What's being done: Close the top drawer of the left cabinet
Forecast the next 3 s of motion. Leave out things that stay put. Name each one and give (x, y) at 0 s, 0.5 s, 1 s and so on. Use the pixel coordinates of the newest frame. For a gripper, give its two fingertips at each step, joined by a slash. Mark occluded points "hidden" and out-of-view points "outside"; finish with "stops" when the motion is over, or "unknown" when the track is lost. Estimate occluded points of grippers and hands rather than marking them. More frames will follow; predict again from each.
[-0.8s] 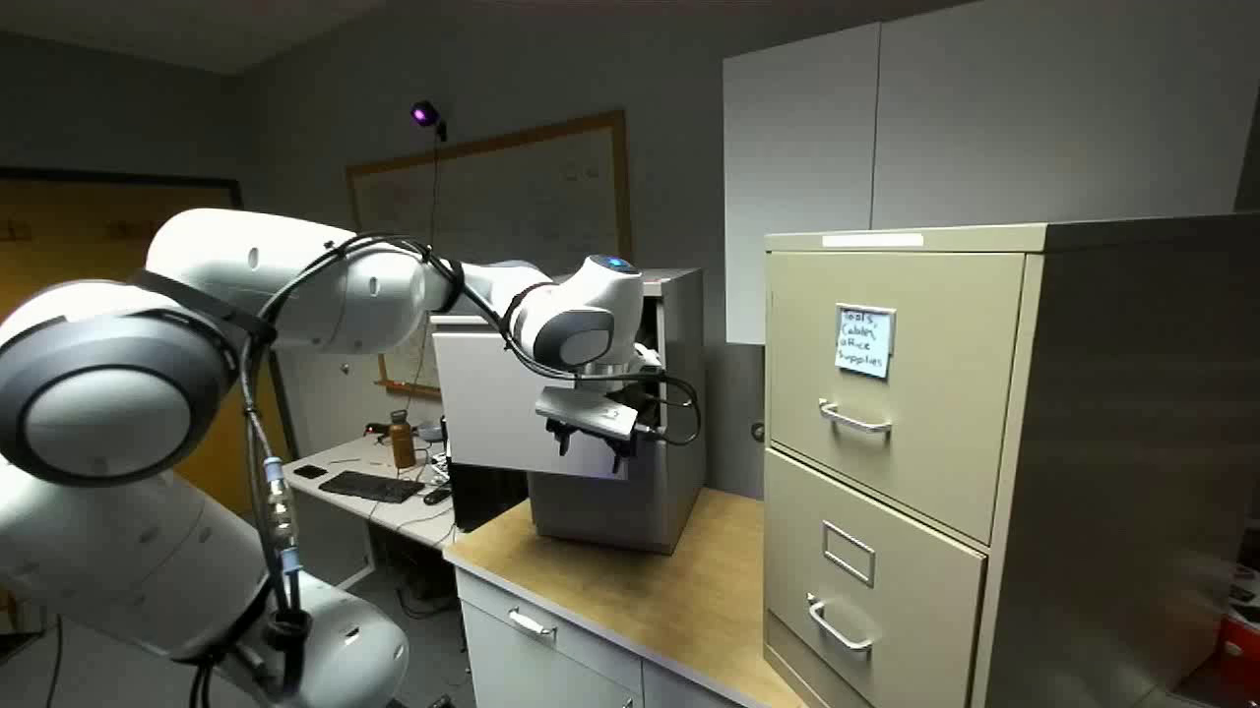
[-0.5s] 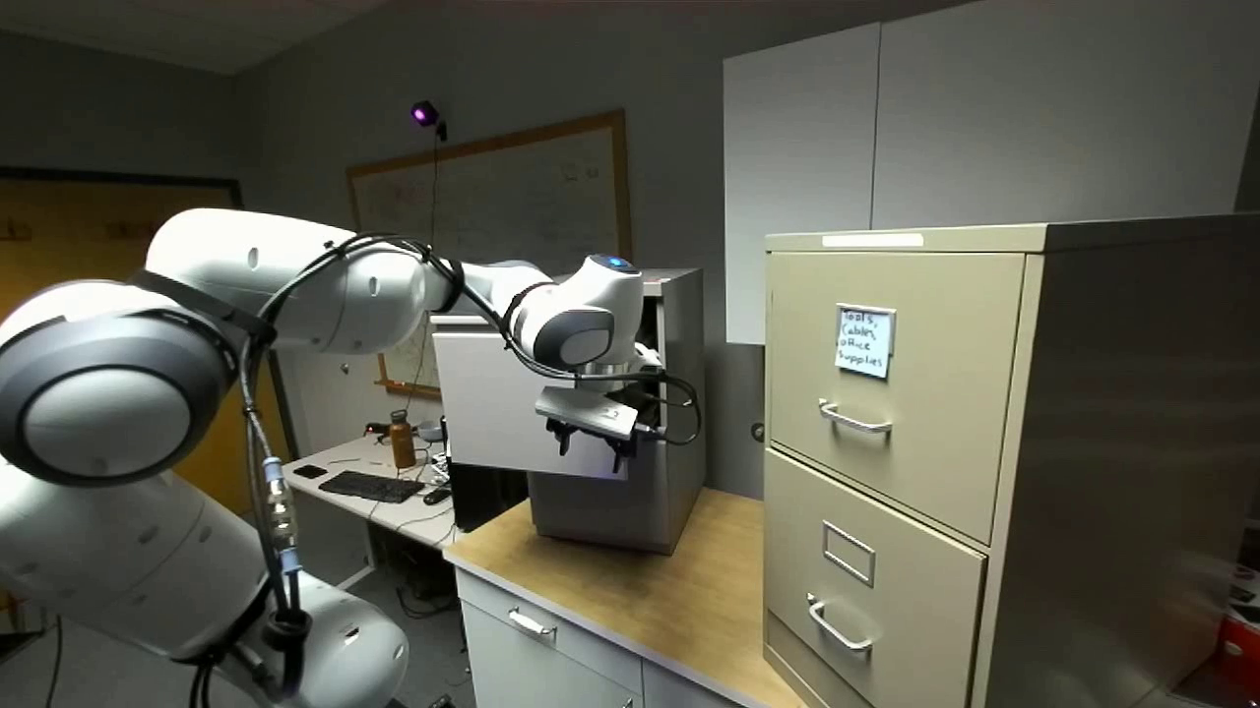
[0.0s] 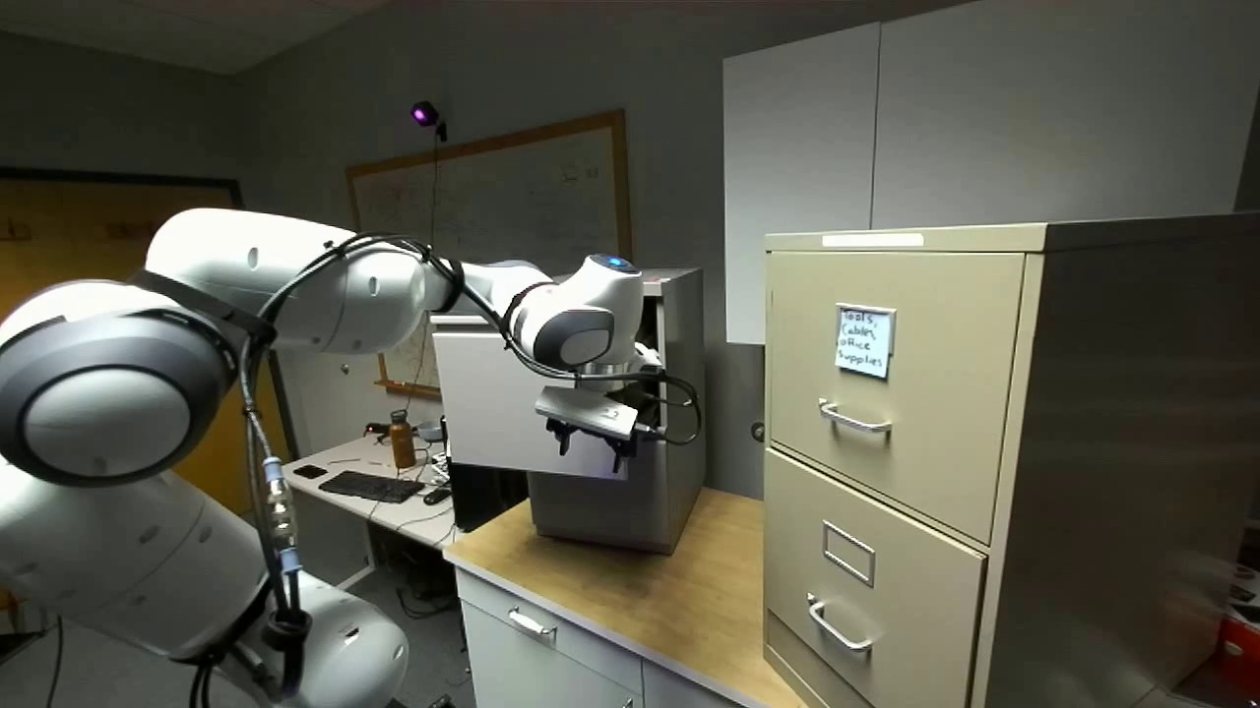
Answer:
grey metal drawer: (553, 391) (553, 391) (553, 391) (554, 391) (555, 390) (564, 383) (581, 372)
gripper: (615, 470)/(566, 455) (616, 471)/(567, 456) (611, 465)/(562, 452) (583, 450)/(560, 446) (556, 416)/(555, 416) (555, 388)/(555, 388) (563, 354)/(563, 354)

